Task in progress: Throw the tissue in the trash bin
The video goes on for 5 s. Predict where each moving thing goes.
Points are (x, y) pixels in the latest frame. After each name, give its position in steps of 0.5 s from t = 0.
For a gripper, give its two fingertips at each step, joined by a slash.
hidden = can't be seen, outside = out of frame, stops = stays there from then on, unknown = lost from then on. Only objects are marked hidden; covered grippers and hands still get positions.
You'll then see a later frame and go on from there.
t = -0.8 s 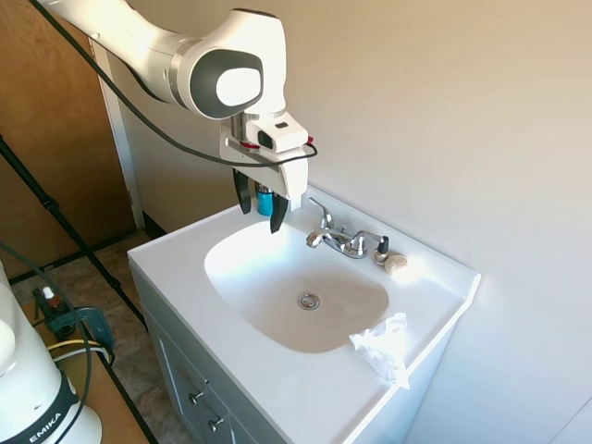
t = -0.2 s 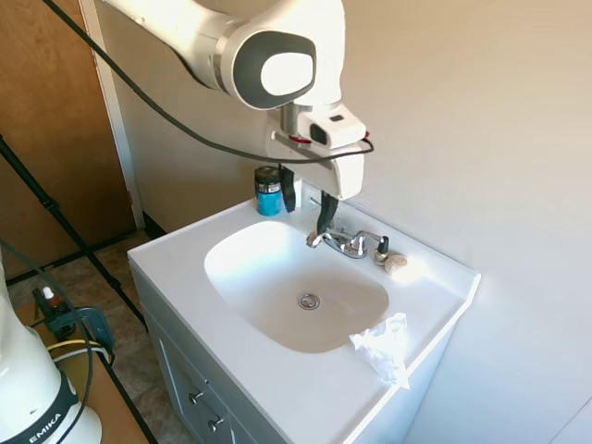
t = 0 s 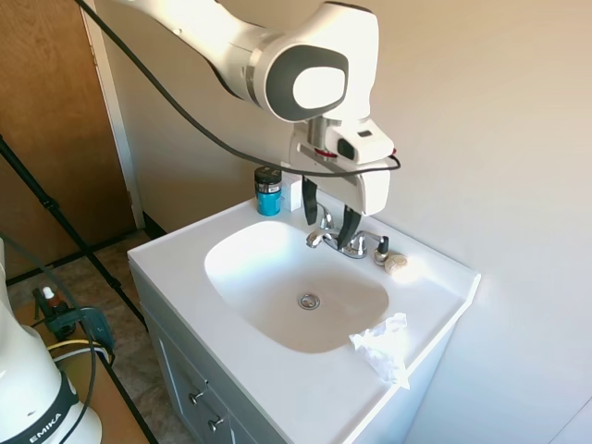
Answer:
crumpled white tissue: (383, 348) (383, 348) (383, 348) (382, 347) (380, 343) (379, 333) (378, 286) (309, 206) (244, 165) (203, 166) (195, 177)
gripper: (342, 245)/(314, 222) (372, 306)/(348, 276) (379, 345)/(358, 312) (383, 357)/(363, 322) (381, 351)/(366, 325) (374, 337)/(368, 325) (372, 287)/(372, 286) (298, 187)/(298, 187) (219, 151)/(219, 151) (197, 168)/(197, 168) (191, 183)/(191, 183)

